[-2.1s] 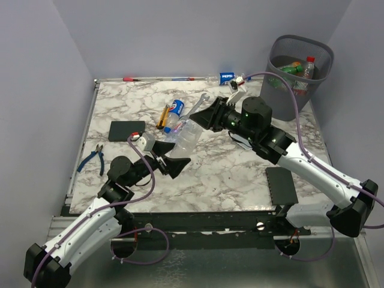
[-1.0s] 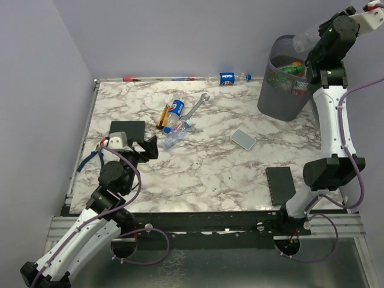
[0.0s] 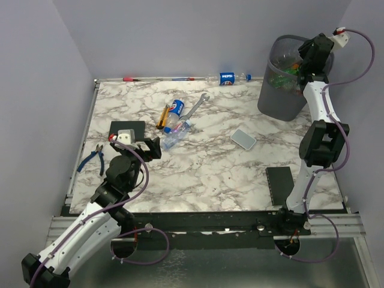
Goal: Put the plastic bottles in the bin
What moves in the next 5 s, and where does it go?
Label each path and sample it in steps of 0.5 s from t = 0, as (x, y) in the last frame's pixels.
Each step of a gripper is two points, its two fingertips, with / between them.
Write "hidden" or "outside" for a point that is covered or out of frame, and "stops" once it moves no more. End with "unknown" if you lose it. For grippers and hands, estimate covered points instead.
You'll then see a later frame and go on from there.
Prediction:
large clear plastic bottle: (288, 59) (289, 60) (286, 61) (283, 63) (283, 63) hidden (281, 63) stops
small crushed bottle with white cap: (177, 134) (177, 134) (177, 134) (177, 134) (177, 134) (177, 134) (177, 134) (179, 134) (177, 133) (175, 132) (186, 138)
robot's left gripper: (136, 138)/(158, 137) (137, 138)/(159, 138) (137, 137)/(159, 137) (138, 137)/(159, 137) (139, 137)/(161, 137) (140, 139)/(162, 138) (158, 129)/(178, 134) (158, 139)/(176, 146) (165, 140)/(176, 144) (164, 146)/(173, 149) (181, 152)/(188, 157)
robot's right gripper: (307, 43)/(310, 47) (305, 36)/(315, 47) (316, 24)/(327, 37) (291, 52)/(296, 59) (285, 41)/(291, 50) (228, 93)/(237, 93) (222, 157)/(231, 156) (224, 160)/(234, 160) (226, 161)/(235, 161) (227, 159)/(237, 159) (222, 140)/(233, 136)

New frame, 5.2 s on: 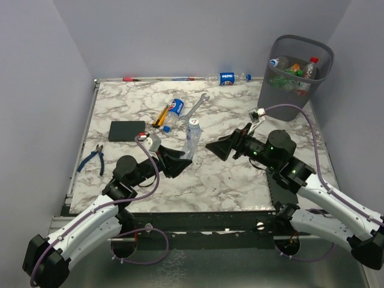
small crushed bottle with white cap: (191, 140) (194, 146) (195, 146) (195, 145) (216, 121) (237, 97) (290, 62) (314, 47) (303, 49) (301, 56) (299, 63)
robot's left gripper: (186, 153)/(191, 159) (190, 156)/(194, 163) (190, 157)/(195, 164) (190, 157)/(195, 164) (188, 154)/(196, 166) (168, 141)/(184, 152) (160, 140)/(177, 147) (159, 140)/(177, 147) (158, 140)/(177, 146) (151, 138)/(171, 138) (153, 126)/(173, 126)
robot's right gripper: (207, 144)/(218, 138) (193, 124)/(205, 116) (192, 125)/(203, 118) (191, 132)/(200, 125) (192, 133)/(198, 128) (231, 85)/(242, 82) (336, 23)/(347, 32) (333, 30)/(339, 38) (321, 23)/(331, 36) outside/(325, 12) (234, 111)/(244, 114)

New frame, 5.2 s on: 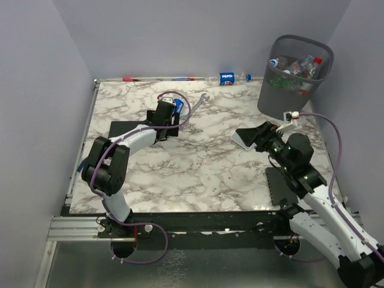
Pepsi bottle: (175, 111) hidden hidden hidden (198, 113) (207, 121) (209, 125) (299, 41) (325, 31) (317, 35) (314, 43)
robot's left gripper: (154, 128)/(172, 129) (161, 125)/(175, 129) (166, 128)/(172, 130) (168, 125)/(174, 126) (193, 147)/(197, 150) (200, 152)/(202, 156) (199, 152)/(204, 162) (170, 138)/(185, 149) (157, 140)/(176, 146) (158, 141)/(178, 146) (160, 142)/(179, 148)
robot's right gripper: (238, 129)/(248, 132) (245, 139)/(255, 141) (245, 141)/(255, 144) (235, 137)/(247, 139) (214, 134)/(221, 129) (197, 126)/(207, 120) (196, 121)/(201, 118) (282, 33)/(295, 35) (309, 24)/(318, 30) (306, 21)/(316, 28) (302, 31)/(312, 45)

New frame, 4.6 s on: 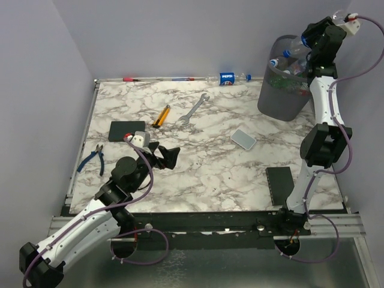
Pepsi bottle: (314, 36) (315, 45) (315, 51) (316, 53) (317, 53) (317, 53) (317, 53) (317, 53) (319, 52) stops
robot's left gripper: (159, 142)/(179, 147) (160, 142)/(179, 148) (162, 143)/(181, 149) (165, 131)/(185, 130) (184, 112)/(202, 105) (159, 132)/(177, 125) (148, 143)/(167, 136) (145, 150)/(164, 143) stops
robot's right gripper: (309, 26)/(318, 34) (301, 32)/(311, 47) (312, 29)/(328, 45) (265, 33)/(284, 44) (233, 110)/(250, 115) (224, 91)/(227, 108) (217, 78)/(214, 95) (222, 77)/(219, 93) (222, 72)/(219, 86) (221, 75)/(219, 84) (220, 80)/(220, 82)

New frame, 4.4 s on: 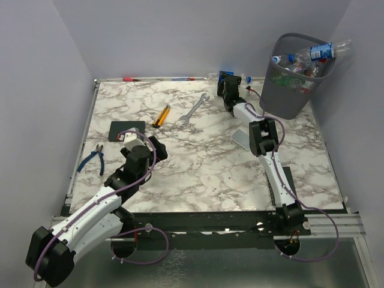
Pepsi bottle: (229, 78) (229, 78) (229, 77) (229, 76) (232, 74) (232, 84) (219, 98) (202, 103) (219, 142) (219, 151) (219, 158)
robot's left gripper: (145, 152)/(163, 145) (145, 152)/(163, 145) (145, 152)/(163, 145) (145, 152)/(164, 145) (146, 154)/(165, 147) (145, 153)/(164, 146) (140, 146)/(158, 138) (142, 126)/(161, 121) (194, 120)/(204, 131) (219, 138)/(222, 153) (223, 143)/(225, 150)
robot's right gripper: (221, 74)/(219, 84) (220, 79)/(219, 83) (221, 74)/(219, 85) (222, 68)/(219, 83) (225, 71)/(222, 79) (224, 80)/(223, 83) (205, 104)/(205, 107) (195, 117)/(196, 118) (217, 160)/(219, 157) (218, 170)/(219, 167) (218, 175)/(219, 168)

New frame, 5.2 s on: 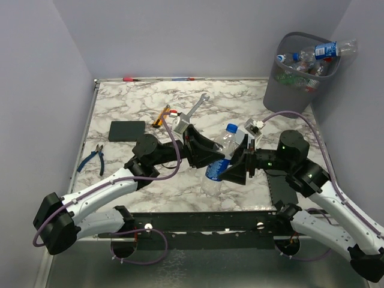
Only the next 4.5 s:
Pepsi bottle: (219, 160) (211, 165) (205, 167) (206, 163) (249, 99) (301, 37) (305, 39) (299, 47) (299, 52) (299, 53)
robot's left gripper: (222, 145)/(224, 152) (213, 148)/(215, 155) (207, 153)/(209, 162) (206, 152)/(209, 160) (185, 135)/(200, 152) (159, 136)/(179, 144) stops
robot's right gripper: (219, 175)/(221, 162) (238, 148)/(247, 130) (212, 134)/(221, 127) (204, 138)/(208, 135) (227, 89)/(232, 88) (329, 13)/(336, 18) (333, 20)/(338, 24) (313, 26)/(321, 31) (312, 28)/(325, 37) (326, 11)/(344, 24)

